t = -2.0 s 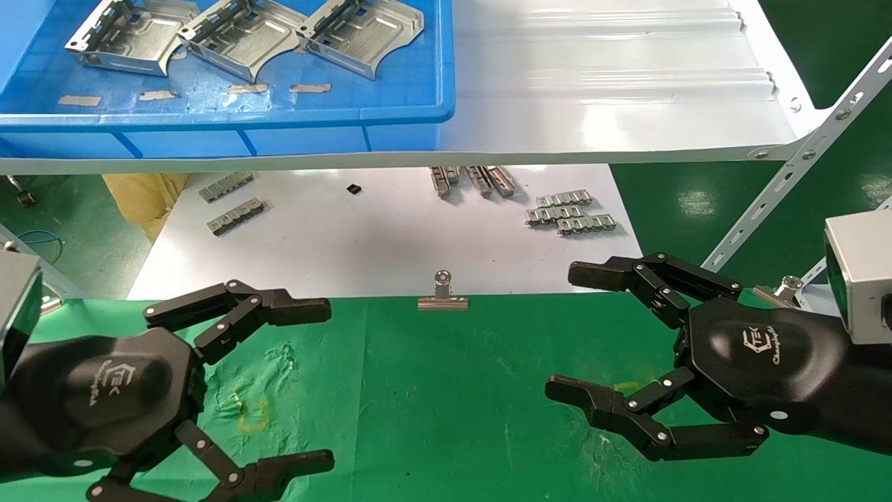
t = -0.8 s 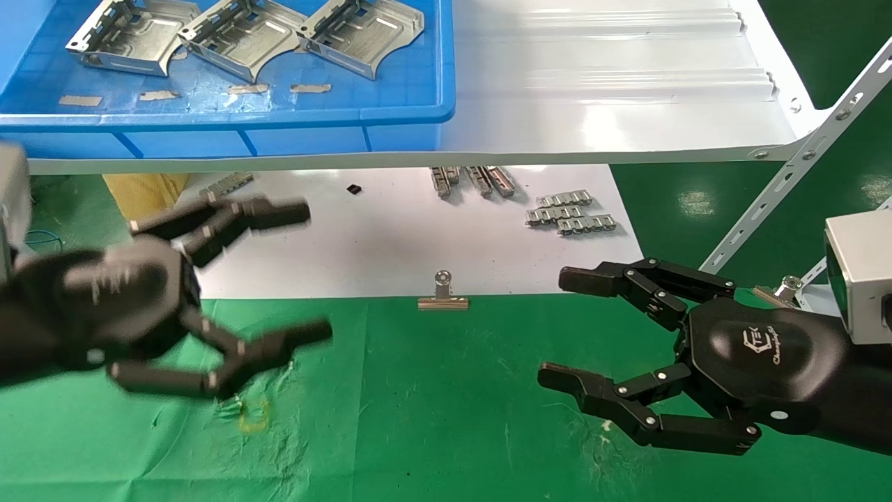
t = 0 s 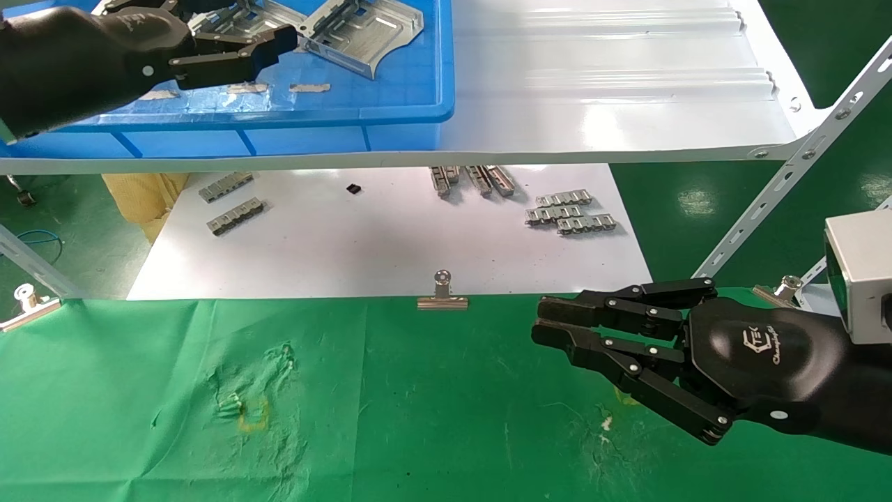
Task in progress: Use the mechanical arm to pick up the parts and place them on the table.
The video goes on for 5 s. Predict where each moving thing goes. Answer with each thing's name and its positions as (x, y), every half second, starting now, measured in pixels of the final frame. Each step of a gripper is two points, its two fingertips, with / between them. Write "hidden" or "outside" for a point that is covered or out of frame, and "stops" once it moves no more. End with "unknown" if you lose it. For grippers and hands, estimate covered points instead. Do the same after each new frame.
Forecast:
silver metal bracket: (244, 38) (244, 38) (244, 38) (244, 38) (244, 38) (244, 38) (241, 24) (243, 19) (252, 26) (261, 34) (268, 125)
silver metal bracket: (134, 35) (134, 35) (134, 35) (137, 35) (140, 36) (144, 36) (166, 45) (180, 50) stops
left gripper: (279, 0)/(297, 38) (242, 0)/(248, 13) (231, 0)/(233, 13) (232, 2)/(235, 16) (235, 5)/(239, 18) (238, 8)/(243, 20) (230, 9)/(234, 20) (232, 8)/(235, 18) (247, 5)/(251, 11) (263, 2)/(266, 4) (281, 77)/(284, 83)

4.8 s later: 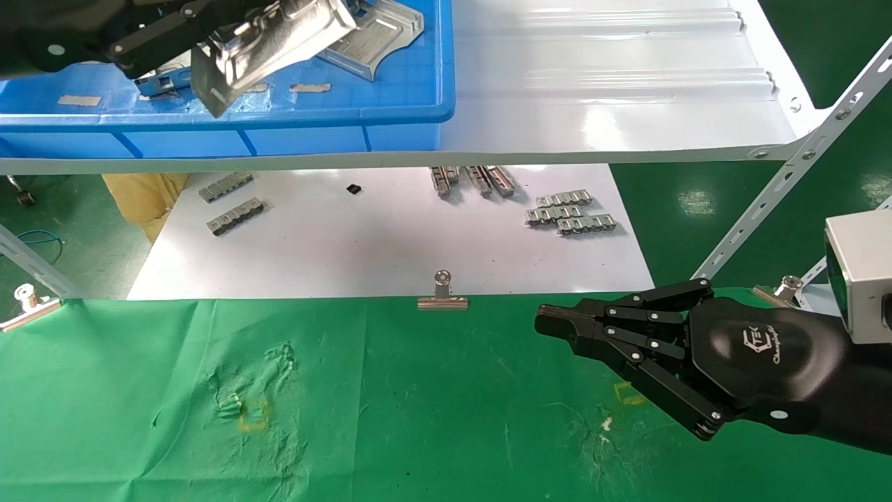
silver metal bracket: (266, 39) (271, 253) (270, 389) (259, 408) (248, 426) (245, 431) stops
left gripper: (272, 0)/(276, 0) (295, 193)/(296, 208) (303, 319)/(302, 343) (288, 346)/(286, 367) (273, 374)/(271, 391) (270, 377)/(266, 402) (269, 375)/(263, 409) (281, 307)/(289, 386) (291, 284)/(305, 392) (306, 288)/(319, 406) (319, 294)/(329, 424)
right gripper: (537, 315)/(535, 323) (537, 315)/(535, 323) (537, 315)/(535, 323) (537, 315)/(535, 323) (537, 315)/(535, 323) (537, 315)/(535, 323) (537, 315)/(535, 323) (537, 315)/(535, 323) (540, 303)/(532, 336) (552, 285)/(534, 362) (566, 275)/(544, 382)

